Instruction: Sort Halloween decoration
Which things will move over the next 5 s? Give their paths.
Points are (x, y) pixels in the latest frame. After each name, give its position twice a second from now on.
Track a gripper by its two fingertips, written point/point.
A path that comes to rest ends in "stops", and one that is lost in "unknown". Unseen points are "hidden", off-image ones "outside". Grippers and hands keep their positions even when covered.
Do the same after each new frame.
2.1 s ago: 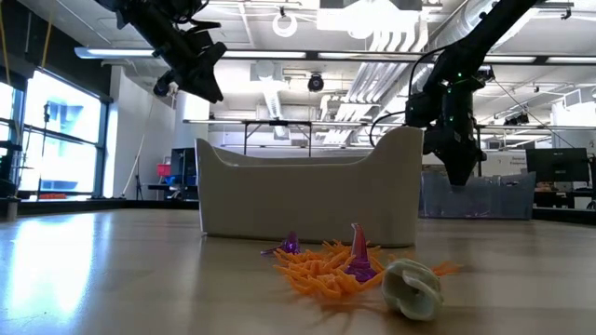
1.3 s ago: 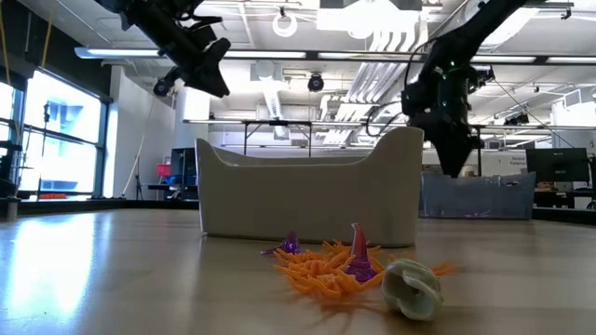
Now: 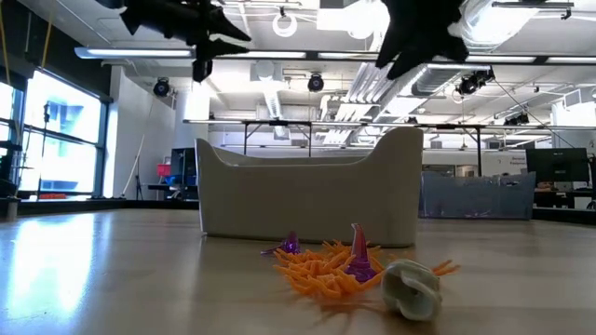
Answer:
robot's left gripper: (249, 50)/(250, 42) (239, 11)/(240, 2) outside outside outside outside outside outside outside outside outside
robot's right gripper: (380, 63)/(390, 73) (431, 73)/(434, 90) outside outside outside outside outside outside outside outside outside

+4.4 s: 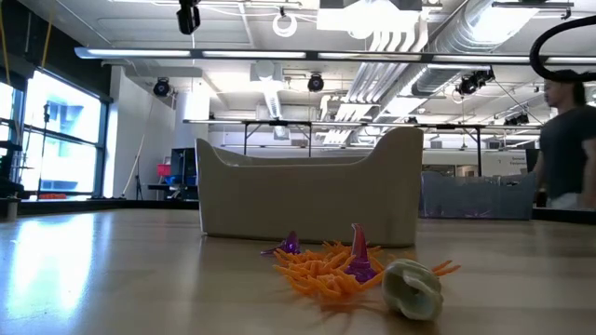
purple witch hat: hidden hidden hidden (522, 6) (426, 4) hidden hidden hidden hidden hidden hidden
robot's right gripper: outside outside outside (546, 25)/(546, 25) (427, 11)/(427, 11) (427, 54)/(427, 54) (457, 119)/(457, 119) (454, 163)/(454, 163) (464, 198)/(464, 198) (465, 195)/(469, 194) (456, 90)/(461, 94)

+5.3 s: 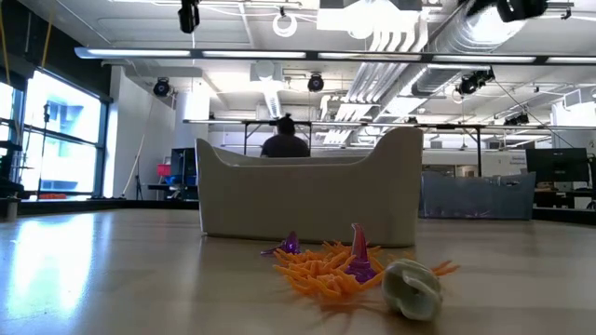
robot's right gripper: (464, 21)/(470, 29) outside outside outside outside outside outside outside outside outside outside

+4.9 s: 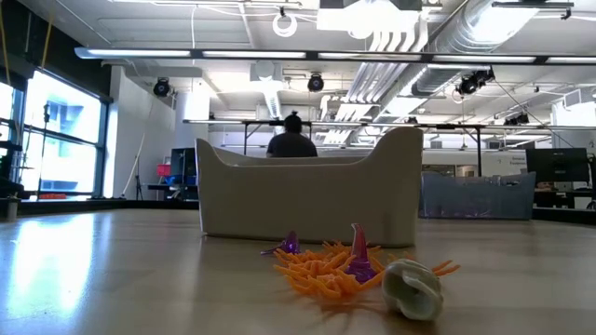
small white toy skull: hidden hidden hidden hidden hidden hidden hidden hidden hidden (294, 57) (307, 121)
robot's right gripper: outside outside outside outside outside outside outside outside (478, 22)/(473, 26) (315, 27)/(315, 30) (299, 115)/(300, 119)

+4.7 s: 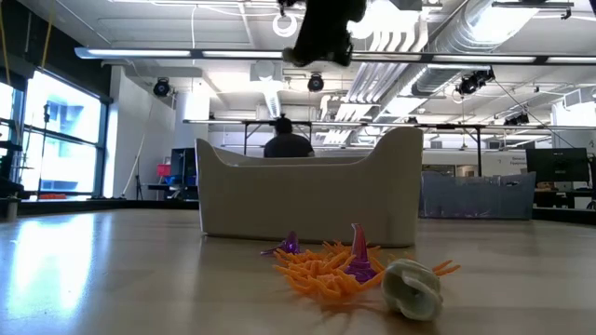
small white toy skull: (294, 57) (313, 153) hidden hidden hidden hidden hidden hidden hidden hidden hidden
robot's right gripper: (303, 54)/(304, 58) (315, 150)/(316, 154) (301, 156)/(305, 163) (305, 106)/(309, 118) outside/(442, 14) outside outside outside outside outside outside

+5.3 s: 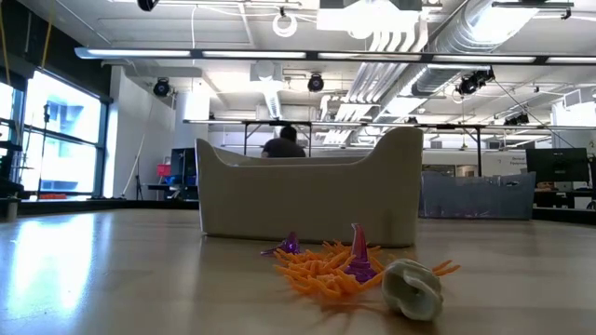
robot's right gripper: outside outside outside outside outside outside outside outside outside (322, 27)/(322, 27) (316, 104)/(316, 104)

